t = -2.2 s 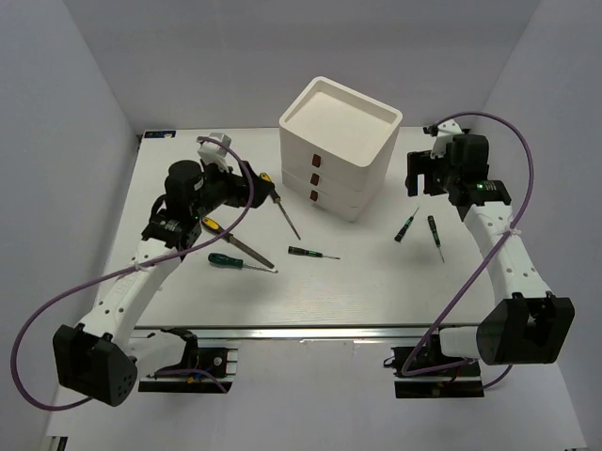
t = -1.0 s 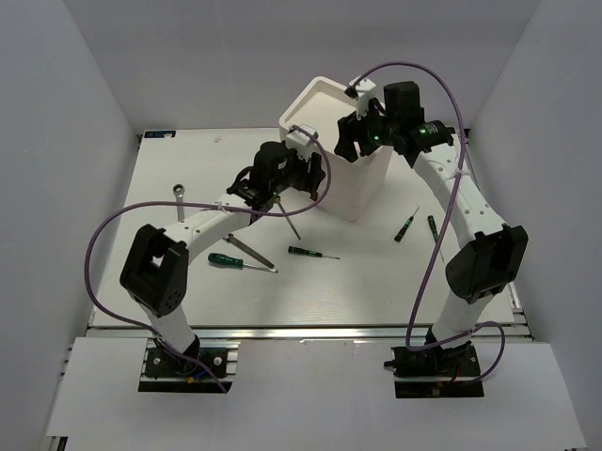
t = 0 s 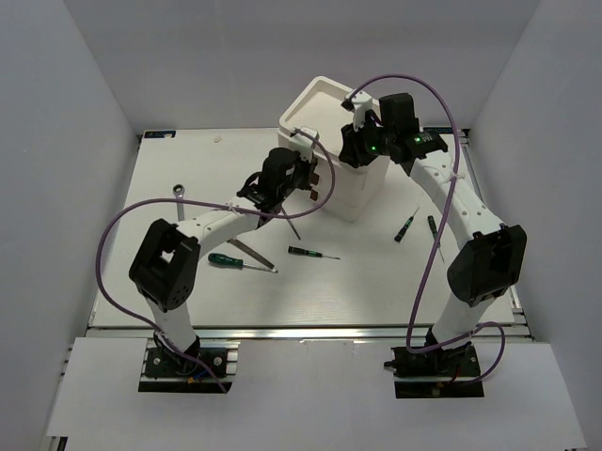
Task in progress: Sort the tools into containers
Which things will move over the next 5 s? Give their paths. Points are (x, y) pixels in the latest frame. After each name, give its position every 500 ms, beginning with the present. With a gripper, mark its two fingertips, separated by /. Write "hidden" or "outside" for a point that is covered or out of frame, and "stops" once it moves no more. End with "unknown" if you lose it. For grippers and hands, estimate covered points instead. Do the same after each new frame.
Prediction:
small black-green precision screwdriver: (435, 235) (435, 235) (435, 235) (435, 235) (435, 235) (436, 235) (438, 238) (423, 222) (365, 174) (315, 164) hidden
robot's left gripper: (312, 166)/(313, 166) (295, 181)/(296, 181) (280, 168)/(302, 173) (248, 208)/(270, 205) (270, 221)/(292, 231) (275, 222)/(297, 234) (277, 227)/(298, 240) (271, 231)/(295, 235) (270, 221)/(290, 203) (278, 253)/(290, 227) (296, 264)/(307, 245)
robot's right gripper: (341, 157)/(348, 152) (339, 158)/(349, 150) (338, 173)/(354, 148) (383, 215)/(388, 211) (414, 231)/(439, 227) (423, 226)/(444, 222) (432, 220)/(437, 219) (426, 215)/(430, 214) (330, 148)/(332, 143) (294, 146)/(297, 141) (315, 152)/(324, 137)

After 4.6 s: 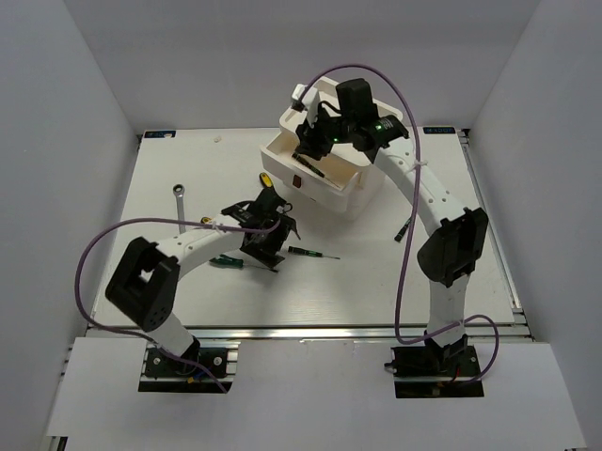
small black-green precision screwdriver: (310, 253) (312, 255) (309, 264) (294, 230) (307, 177) (311, 163) (322, 161) (327, 160) (328, 160) (328, 160) hidden
small black-green precision screwdriver: (405, 226) (405, 226) (405, 226) (405, 226) (405, 226) (405, 226) (405, 226) (407, 226) (417, 215) (364, 177) (325, 165)
robot's left gripper: (283, 257)/(294, 233) (297, 265)/(306, 248) (300, 264)/(301, 263) (286, 227)/(287, 226) (296, 163)/(297, 162) (302, 149)/(307, 143) (295, 156)/(309, 142) (241, 182)/(258, 166) (249, 210)/(265, 192) (269, 208)/(278, 195) (290, 193)/(298, 183)
robot's right gripper: (295, 150)/(301, 138) (333, 152)/(343, 137) (368, 177)/(379, 166) (394, 208)/(407, 201) (396, 225)/(402, 224) (395, 239)/(411, 237) (400, 232)/(414, 236) (399, 224)/(410, 227) (416, 222)/(417, 222) (381, 170)/(382, 168) (314, 156)/(315, 154)

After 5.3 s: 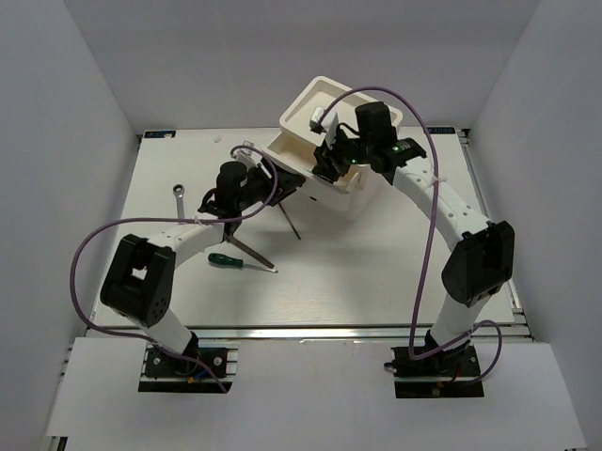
robot's left gripper: (296, 188)/(304, 179) (304, 180)/(312, 172) (310, 172)/(318, 165) (319, 166)/(326, 160) (301, 183)/(314, 176) (313, 181)/(328, 183) (319, 181)/(322, 182) (316, 186)/(316, 186) (302, 202)/(302, 202) (273, 181)/(297, 182) (226, 218)/(233, 214)
robot's right gripper: (313, 169)/(319, 156) (318, 147)/(325, 133) (327, 149)/(330, 145) (330, 150)/(333, 145) (328, 151)/(332, 145) (328, 151)/(332, 145) (329, 152)/(332, 145) (329, 152)/(333, 146) (328, 154)/(334, 145) (326, 160)/(338, 140) (316, 160)/(319, 146)

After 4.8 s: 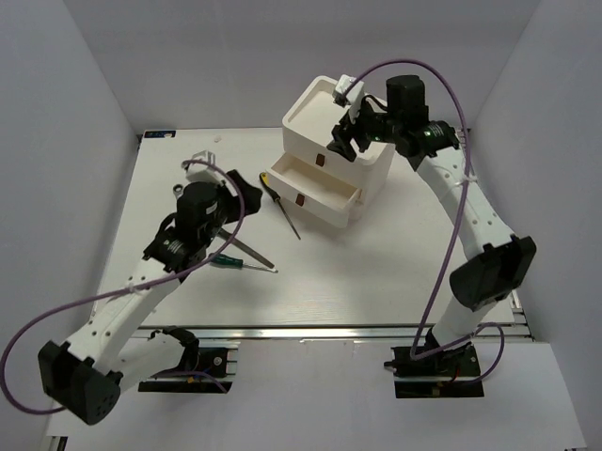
white three-drawer cabinet: (338, 152) (338, 152) (338, 152) (338, 152) (338, 152) (338, 152) (338, 152) (338, 152) (342, 148) (345, 144) (346, 143)
large green-handled screwdriver: (237, 263) (237, 263) (237, 263) (232, 268) (241, 271) (269, 216) (305, 174) (293, 178) hidden hidden hidden
robot's left gripper: (235, 198)/(260, 190) (200, 238)/(211, 227) (173, 247)/(187, 232) (171, 252)/(187, 237) (180, 244)/(197, 230) (212, 217)/(228, 208) (256, 213)/(272, 208) (292, 215)/(296, 213) (305, 199)/(310, 198) (313, 190)/(317, 188) (323, 176)/(329, 174)
robot's right gripper: (327, 146)/(339, 123) (259, 258)/(254, 244) (232, 280)/(231, 258) (227, 273)/(227, 256) (236, 277)/(236, 271) (274, 179)/(277, 172) (304, 174)/(308, 167) (300, 152)/(306, 143) (318, 139)/(329, 124) (329, 142)/(332, 138) (329, 145)/(332, 141)

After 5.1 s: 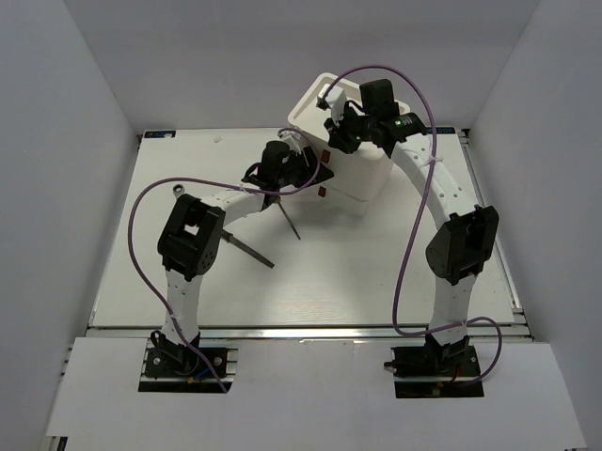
white three-drawer cabinet: (346, 143) (345, 145) (344, 146) (344, 147) (341, 154) stops
silver wrench: (181, 216) (181, 216) (181, 216) (181, 216) (181, 216) (181, 216) (181, 216) (181, 216) (179, 217) (181, 217) (186, 228)
robot's left gripper: (321, 177)/(331, 174) (300, 204)/(316, 204) (315, 193)/(331, 195) (321, 195)/(321, 195) (307, 210)/(307, 210) (285, 187)/(301, 187) (190, 202)/(208, 194) (167, 226)/(187, 220) (170, 219)/(186, 214) (178, 214)/(183, 212) (182, 221)/(186, 220)
robot's right gripper: (329, 145)/(332, 141) (329, 146)/(331, 142) (328, 148)/(330, 144) (328, 149)/(331, 145) (327, 149)/(330, 146) (321, 162)/(330, 146) (327, 166)/(339, 144) (340, 171)/(353, 150) stops

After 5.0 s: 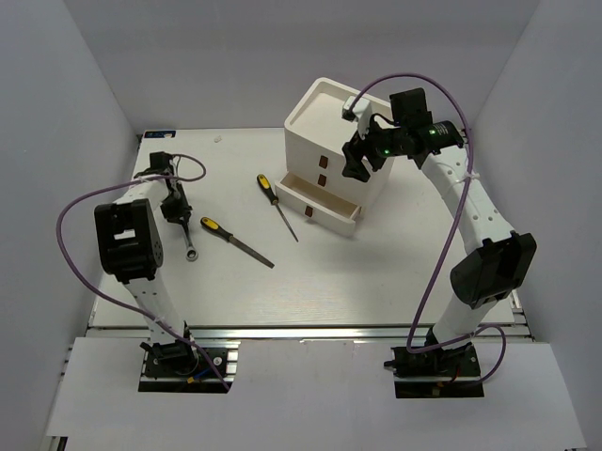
silver wrench: (185, 228) (192, 223) (217, 223) (262, 210) (300, 190) (326, 191) (325, 202) (325, 202) (329, 197) (334, 193) (335, 193)
robot's left gripper: (181, 222)/(186, 220) (188, 214)/(193, 212) (213, 214)/(217, 212) (254, 201)/(258, 198) (299, 185)/(301, 181) (315, 186)/(319, 174) (319, 173)/(319, 173) (297, 219)/(298, 218) (310, 217)/(311, 215) (318, 208)/(320, 206) (316, 202)/(321, 197)
robot's right gripper: (343, 173)/(356, 152) (344, 172)/(357, 150) (344, 173)/(356, 152) (347, 175)/(360, 154) (349, 175)/(363, 155) (352, 176)/(366, 156) (352, 177)/(366, 156) (348, 159)/(363, 135) (347, 158)/(355, 146) (351, 154)/(353, 149) (350, 155)/(353, 150)

